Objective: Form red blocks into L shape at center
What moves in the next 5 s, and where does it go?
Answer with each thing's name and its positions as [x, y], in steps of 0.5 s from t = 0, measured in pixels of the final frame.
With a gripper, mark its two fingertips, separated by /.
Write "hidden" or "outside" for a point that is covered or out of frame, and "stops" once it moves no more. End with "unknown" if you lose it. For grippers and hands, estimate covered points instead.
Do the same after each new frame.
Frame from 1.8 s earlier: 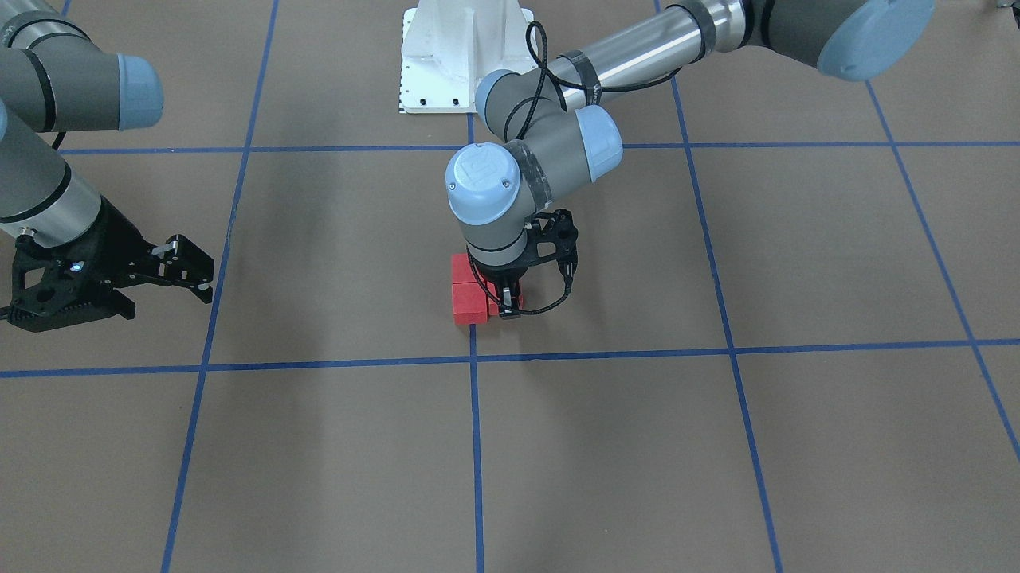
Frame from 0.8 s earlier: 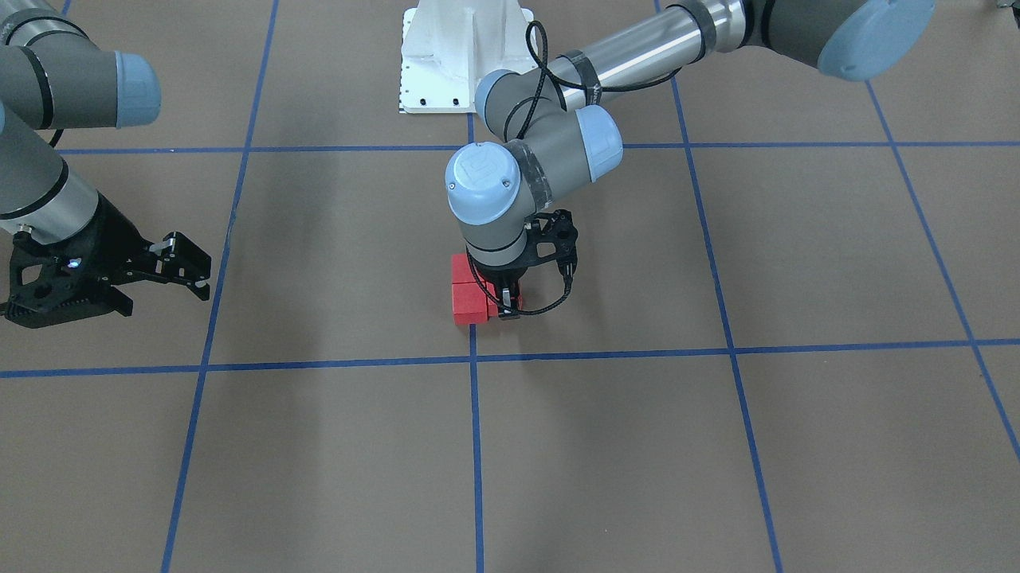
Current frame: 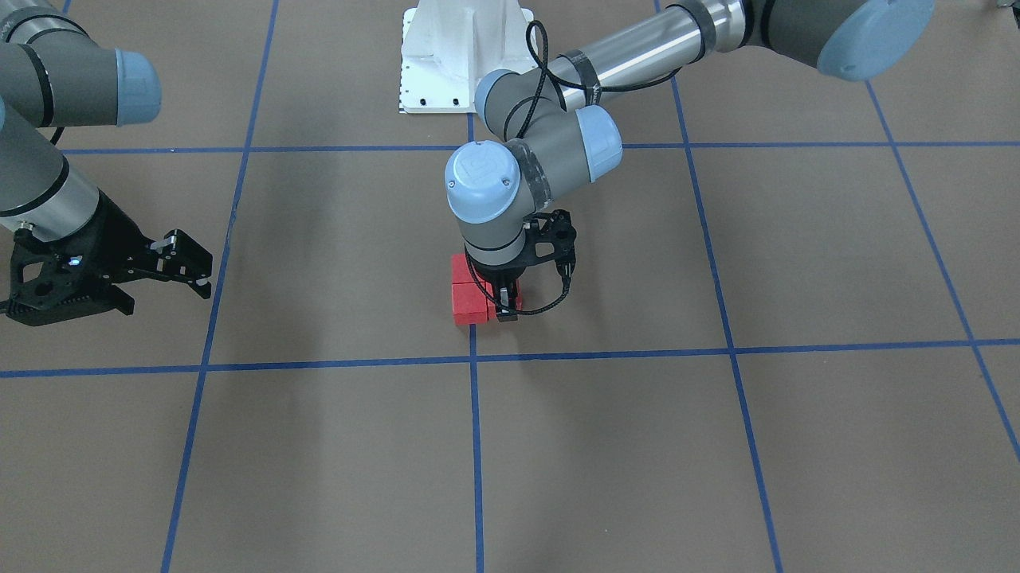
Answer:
robot's left gripper: [507, 280]/[510, 314] [508, 271]/[511, 319] [520, 259]/[524, 313] [568, 225]/[551, 280] [710, 233]/[654, 265] [879, 261]/[805, 267] outside/[980, 258] outside/[1005, 233] outside outside outside
robot's right gripper: [206, 294]/[135, 309] [207, 293]/[136, 308] [209, 289]/[138, 304] [205, 273]/[132, 290] [155, 292]/[78, 304] [13, 329]/outside outside outside outside outside outside

